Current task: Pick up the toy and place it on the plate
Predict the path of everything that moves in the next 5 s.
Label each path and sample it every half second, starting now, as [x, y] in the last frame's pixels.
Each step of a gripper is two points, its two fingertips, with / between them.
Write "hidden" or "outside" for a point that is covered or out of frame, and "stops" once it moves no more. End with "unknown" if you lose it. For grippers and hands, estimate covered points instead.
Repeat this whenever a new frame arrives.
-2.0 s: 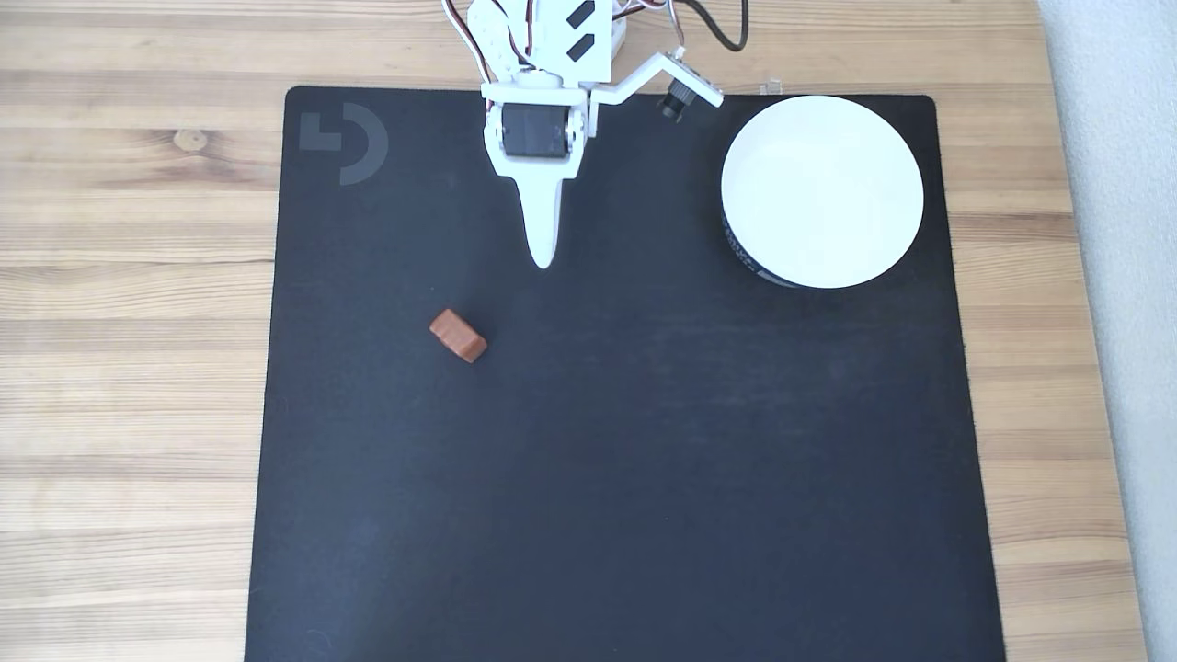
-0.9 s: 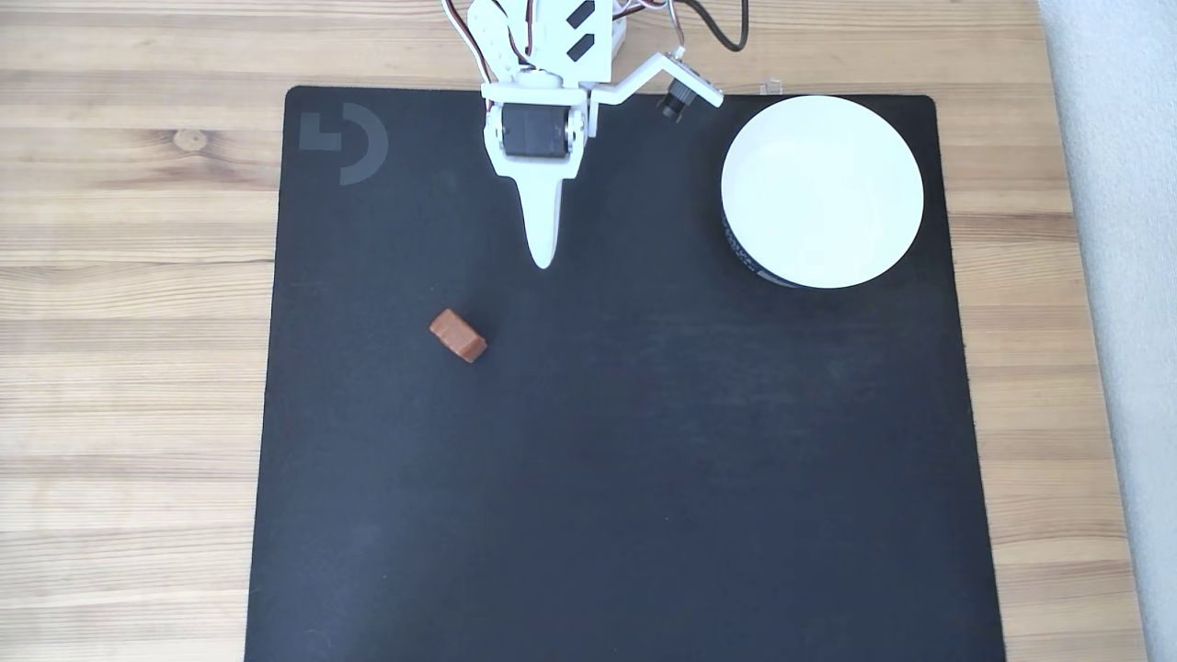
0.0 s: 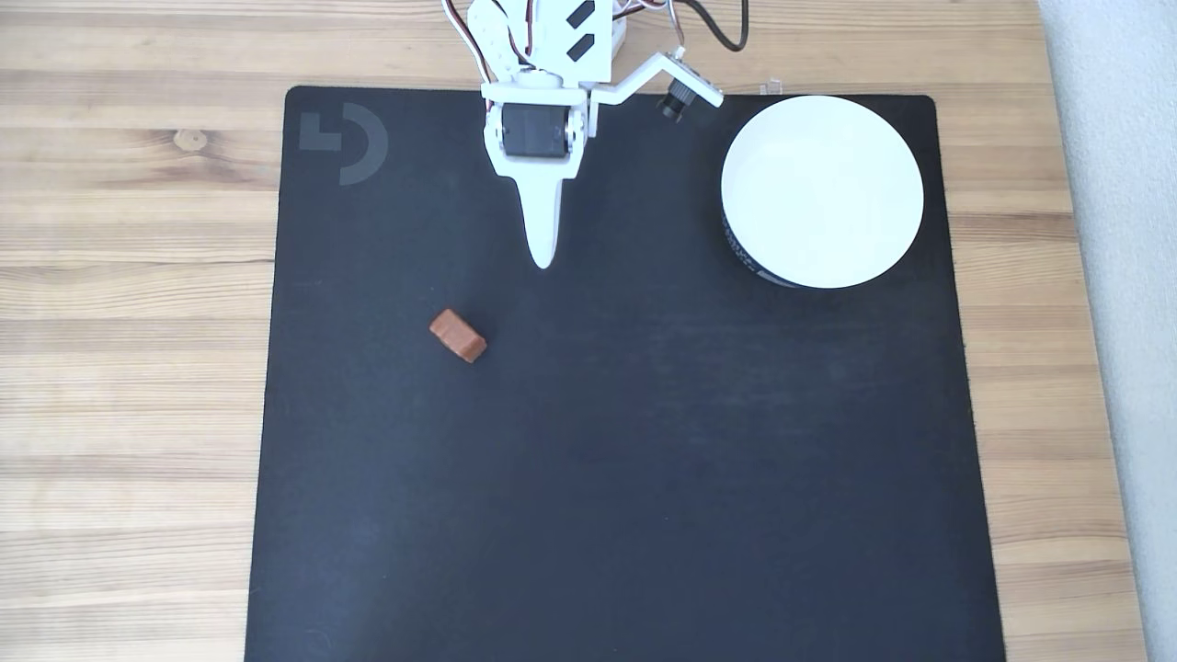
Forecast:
gripper: [546, 268]/[546, 268] [546, 268]/[546, 268] [546, 268]/[546, 268] [546, 268]/[546, 268] [546, 268]/[546, 268] [546, 268]/[546, 268] [546, 268]/[546, 268] [546, 259]/[546, 259] [547, 242]/[547, 242] [474, 329]/[474, 329] [424, 327]/[423, 328]

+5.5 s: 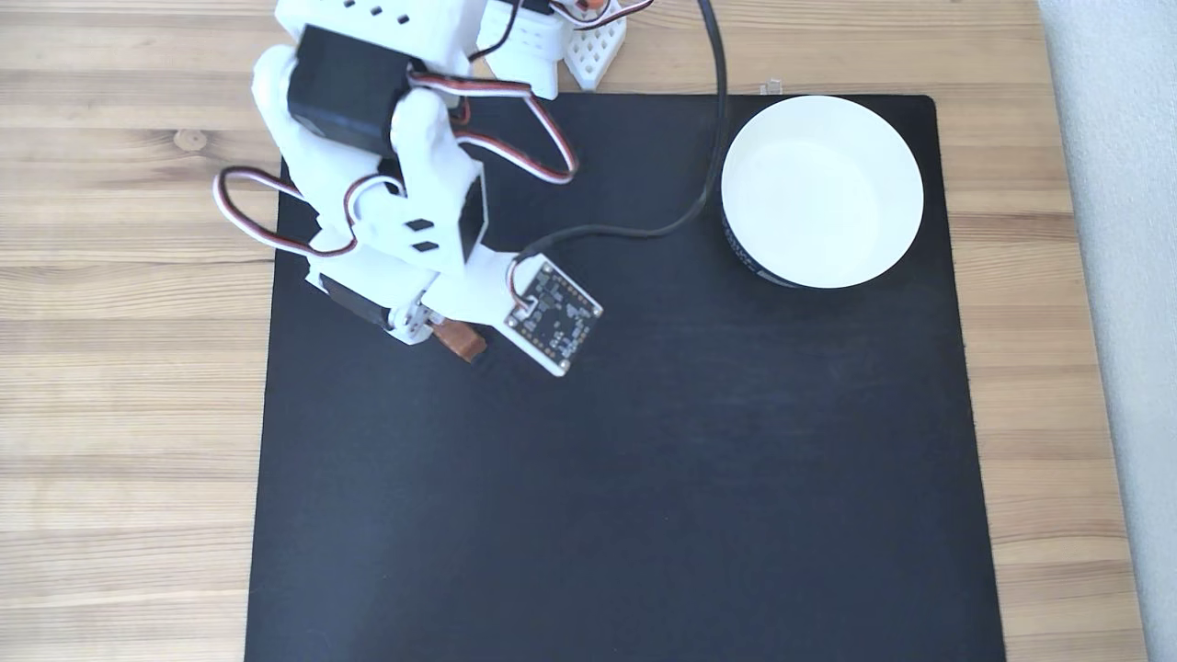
gripper: [433, 330]/[433, 330] [434, 332]/[434, 332] [455, 321]/[399, 382] [459, 316]/[399, 373] [468, 298]/[394, 336] [472, 297]/[401, 335] [484, 309]/[419, 348] [494, 314]/[435, 351] [495, 314]/[438, 350] [490, 327]/[482, 331] [499, 338]/[493, 343]

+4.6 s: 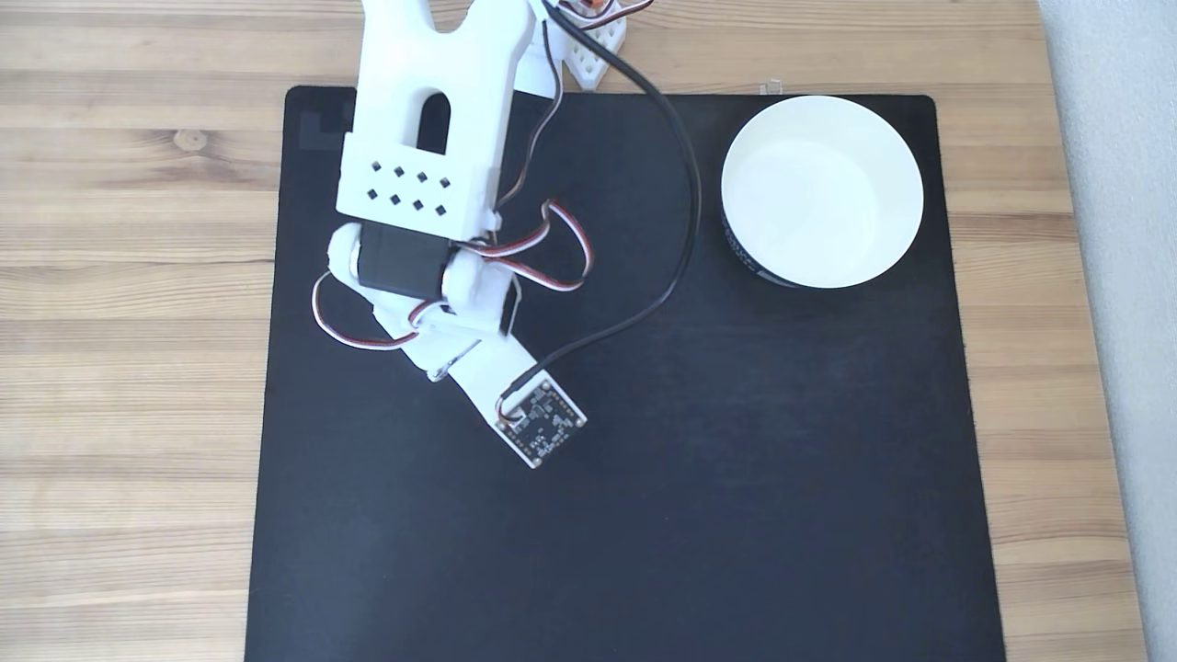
brown toy block: hidden hidden hidden hidden [915, 238] [927, 156] [815, 151] [797, 171] [791, 197] stops
gripper: [490, 327]/[482, 331] [511, 349]/[504, 354] [598, 358]/[592, 365] [773, 344]/[771, 353] [943, 237]/[944, 244] [953, 154]/[955, 161] [831, 154]/[832, 160] [802, 166]/[804, 191] [827, 207]/[828, 231] [719, 254]/[719, 255] [543, 275]/[543, 275]

